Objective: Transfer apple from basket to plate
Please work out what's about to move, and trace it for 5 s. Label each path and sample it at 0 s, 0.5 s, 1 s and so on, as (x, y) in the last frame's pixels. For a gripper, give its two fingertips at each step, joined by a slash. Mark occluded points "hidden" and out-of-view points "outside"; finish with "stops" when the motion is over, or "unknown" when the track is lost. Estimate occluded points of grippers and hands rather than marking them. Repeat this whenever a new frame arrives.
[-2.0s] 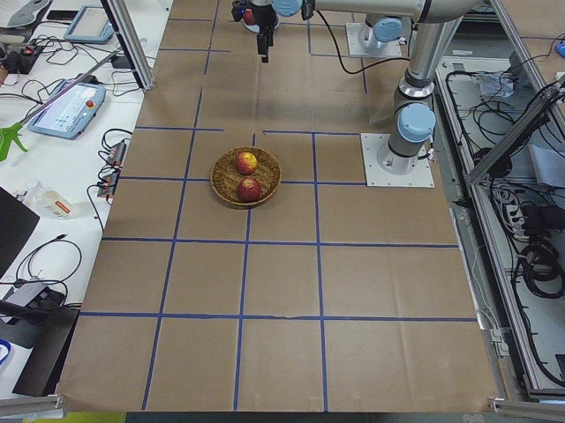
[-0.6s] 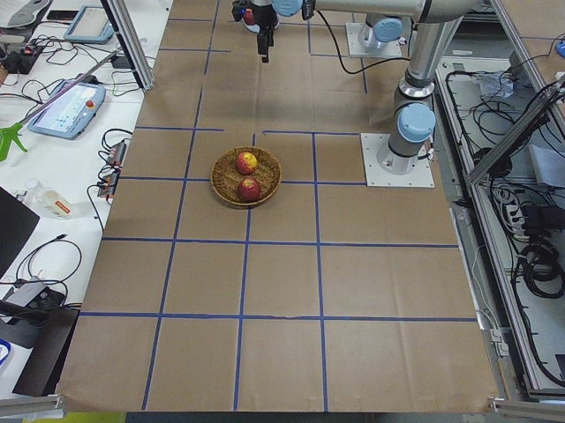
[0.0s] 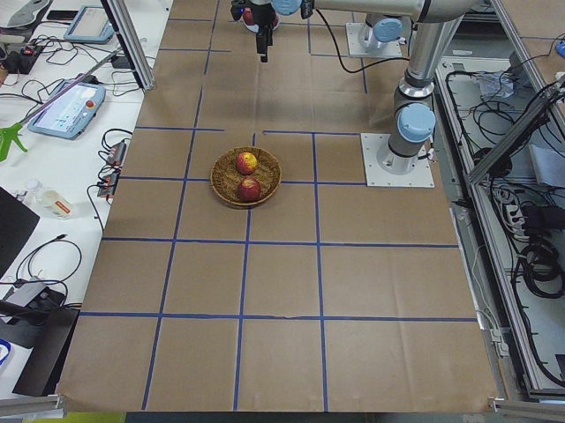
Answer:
red and yellow apple: (246, 163) (246, 163) (246, 163) (246, 163) (246, 163) (246, 163) (246, 163) (246, 162) (248, 146) (250, 121) (253, 95)
robot's left gripper: (266, 63)/(270, 47) (265, 65)/(270, 50) (264, 82)/(268, 66) (249, 126)/(257, 110) (240, 158)/(250, 141) (240, 166)/(250, 149) (245, 170)/(254, 154) (244, 172)/(253, 156) (242, 168)/(247, 158) (238, 146)/(244, 137) (249, 106)/(253, 98)

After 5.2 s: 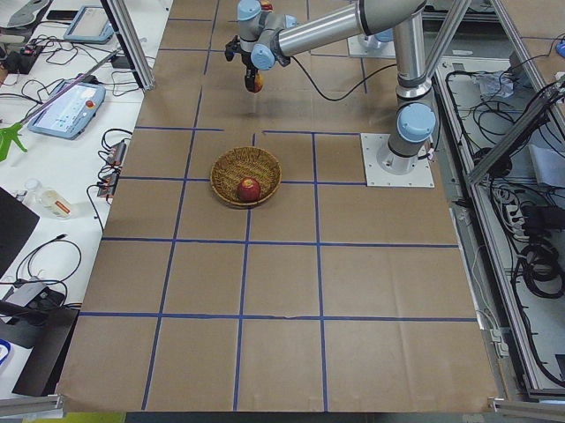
robot's left gripper: (252, 94)/(255, 86) (253, 87)/(255, 80) (253, 89)/(256, 82) (253, 90)/(257, 80) (249, 79)/(254, 66) (251, 62)/(256, 48) (262, 57)/(266, 41) (262, 68)/(264, 52) (264, 71)/(266, 55) stops
robot's right gripper: outside outside outside outside outside outside outside (273, 2)/outside (263, 37)/(264, 24) (258, 70)/(260, 56) (254, 84)/(255, 70)

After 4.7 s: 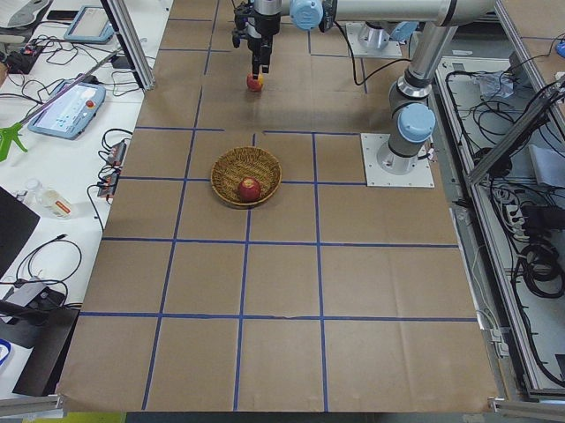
red and yellow apple: (255, 82) (255, 82) (255, 82) (254, 70) (252, 58) hidden hidden hidden hidden hidden hidden
robot's right gripper: (257, 76)/(258, 63) (253, 85)/(253, 71) (254, 89)/(254, 75) (256, 91)/(255, 79) (252, 73)/(252, 64) (251, 23)/(251, 15) outside outside (265, 7)/(263, 1) (264, 10)/(262, 4) (262, 6)/outside

